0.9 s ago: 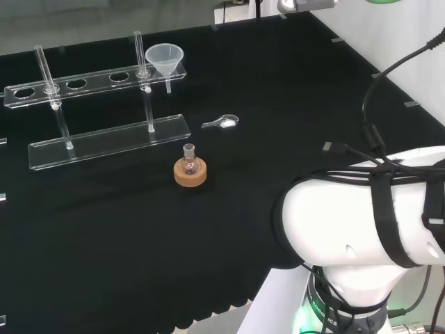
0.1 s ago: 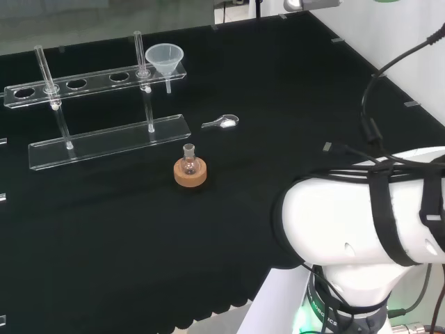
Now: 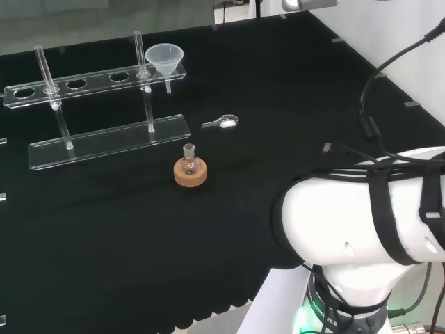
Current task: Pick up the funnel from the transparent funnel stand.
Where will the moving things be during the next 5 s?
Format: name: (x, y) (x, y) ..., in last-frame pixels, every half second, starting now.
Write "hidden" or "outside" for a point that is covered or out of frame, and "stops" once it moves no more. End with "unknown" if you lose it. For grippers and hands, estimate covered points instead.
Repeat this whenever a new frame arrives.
robot's hand: outside outside outside outside (157, 11) (124, 31) (119, 28) (137, 24) (150, 32) (148, 41) (147, 50)

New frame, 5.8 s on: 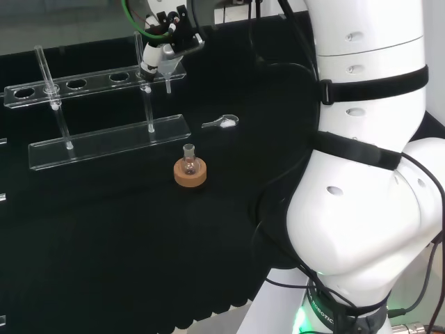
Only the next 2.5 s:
translucent plastic funnel: (165, 61) (165, 61) (166, 61) (167, 61) (168, 63) (172, 45)
robot's hand: (150, 56) (156, 56) (155, 56) (157, 58) (161, 61) (168, 45)

